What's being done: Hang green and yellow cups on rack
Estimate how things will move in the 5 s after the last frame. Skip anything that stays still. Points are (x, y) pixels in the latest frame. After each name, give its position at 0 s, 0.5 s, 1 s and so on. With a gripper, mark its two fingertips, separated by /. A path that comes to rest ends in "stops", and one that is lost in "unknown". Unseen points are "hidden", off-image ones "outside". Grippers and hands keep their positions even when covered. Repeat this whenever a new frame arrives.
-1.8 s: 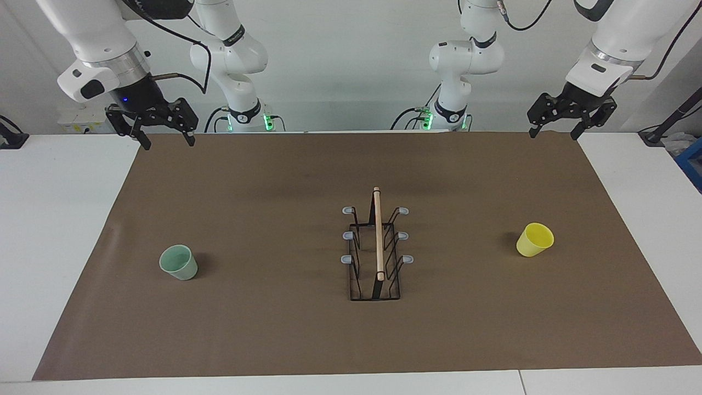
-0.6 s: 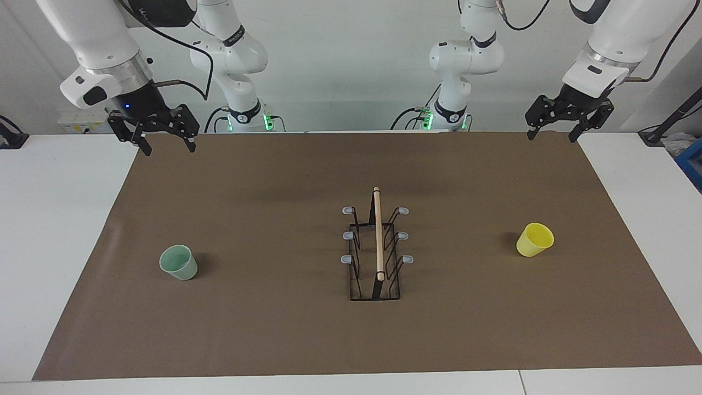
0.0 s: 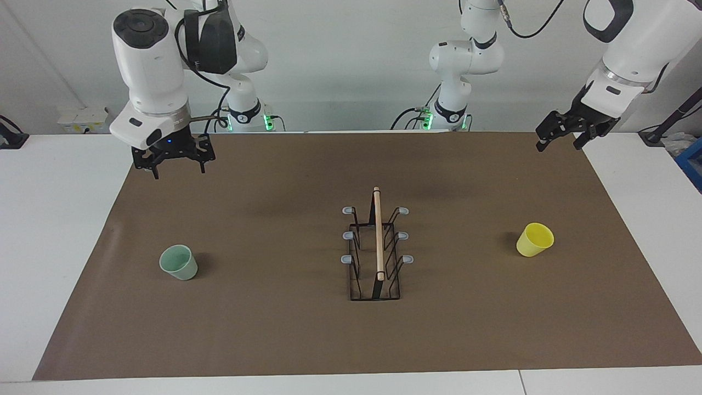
robot's left gripper: (542, 149)/(576, 146) (561, 177)/(582, 165) (573, 203)/(577, 181) (586, 220)/(576, 193) (582, 228)/(569, 200) (581, 239)/(564, 210) (574, 247)/(557, 219) (575, 253)/(556, 227) (573, 257)/(554, 232) (554, 260)/(537, 234) (546, 261)/(529, 236)
robot's right gripper: (158, 176)/(200, 170) (158, 187)/(190, 170) (150, 189)/(173, 166) (153, 208)/(167, 181) (166, 236)/(173, 206) (186, 255)/(189, 226) (192, 260)/(191, 232) (197, 265)/(193, 238) (193, 271)/(187, 245) (186, 271)/(180, 246) (177, 276)/(170, 251)

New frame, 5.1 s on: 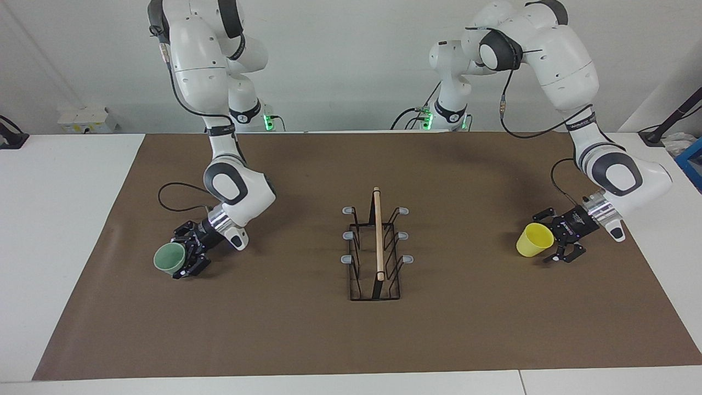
green cup: (172, 259) (172, 258) (170, 257) (167, 253) (174, 240) (192, 231) (212, 222) (232, 212) (247, 204) (275, 192) (310, 185)
yellow cup: (534, 239) (534, 239) (534, 239) (534, 240) (533, 240) (532, 239) (541, 235) (554, 228) (558, 213) (541, 196) (514, 186)
robot's left gripper: (544, 261)/(527, 236) (542, 260)/(522, 236) (541, 259)/(521, 235) (541, 262)/(520, 239) (536, 261)/(515, 238) (536, 259)/(515, 238) (535, 256)/(519, 240) (553, 249)/(535, 234) (567, 231)/(550, 215) (545, 216)/(538, 201) (516, 200)/(520, 187)
robot's right gripper: (174, 277)/(167, 252) (173, 276)/(166, 255) (172, 276)/(166, 258) (174, 273)/(170, 256) (177, 258)/(180, 240) (191, 246)/(200, 228) (210, 235)/(225, 218) (230, 228)/(248, 209) (244, 227)/(264, 206) (271, 211)/(291, 190) (311, 201)/(330, 182)

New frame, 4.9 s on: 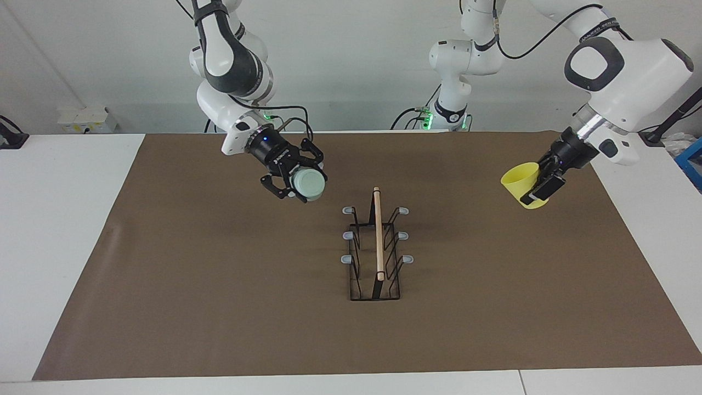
green cup: (308, 183) (316, 189) (330, 195) (341, 199) (347, 206) (353, 210) (351, 221) stops
yellow cup: (525, 185) (487, 188) (460, 198) (442, 202) (427, 202) (418, 203) (412, 204) (407, 204) (401, 215) (399, 221) (399, 222)
robot's left gripper: (524, 202)/(525, 189) (484, 205)/(493, 192) (454, 214)/(468, 202) (438, 217)/(454, 207) (422, 215)/(441, 207) (415, 216)/(434, 209) (407, 216)/(426, 210) (403, 216)/(422, 210) (396, 213)/(421, 205) (399, 213)/(424, 204) (425, 222)/(451, 211)
robot's right gripper: (308, 201)/(327, 182) (316, 204)/(335, 186) (332, 209)/(350, 191) (340, 213)/(357, 196) (348, 222)/(363, 204) (355, 223)/(369, 205) (350, 226)/(369, 201) (348, 227)/(368, 202) (347, 228)/(368, 203) (341, 229)/(363, 205) (333, 218)/(358, 194)

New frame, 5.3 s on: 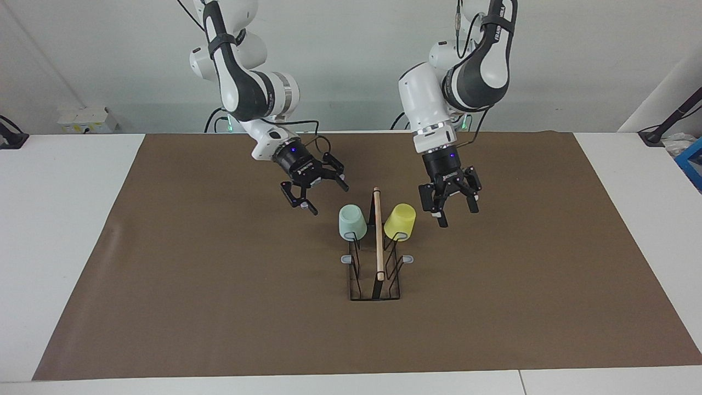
robot's left gripper: (446, 226)/(474, 213) (480, 220)/(513, 208) (532, 184)/(574, 183) (544, 157)/(585, 159) (535, 146)/(575, 149) stops
robot's right gripper: (319, 213)/(347, 191) (290, 215)/(320, 199) (253, 228)/(280, 217) (205, 241)/(230, 231) (223, 241)/(244, 223) (206, 222)/(234, 197) (187, 199)/(218, 179) (182, 180)/(214, 168) (154, 167)/(191, 158) (141, 158)/(180, 153) (136, 142)/(177, 139)

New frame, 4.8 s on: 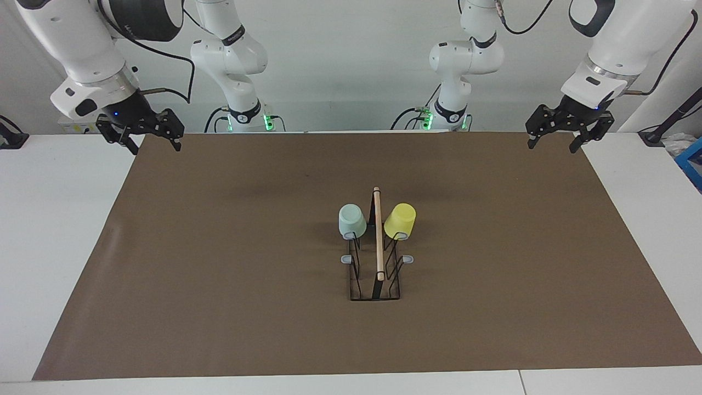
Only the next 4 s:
robot's right gripper: (137, 151)/(177, 148) (133, 128)/(175, 125) (152, 129)/(194, 128) (154, 134)/(195, 132) stops

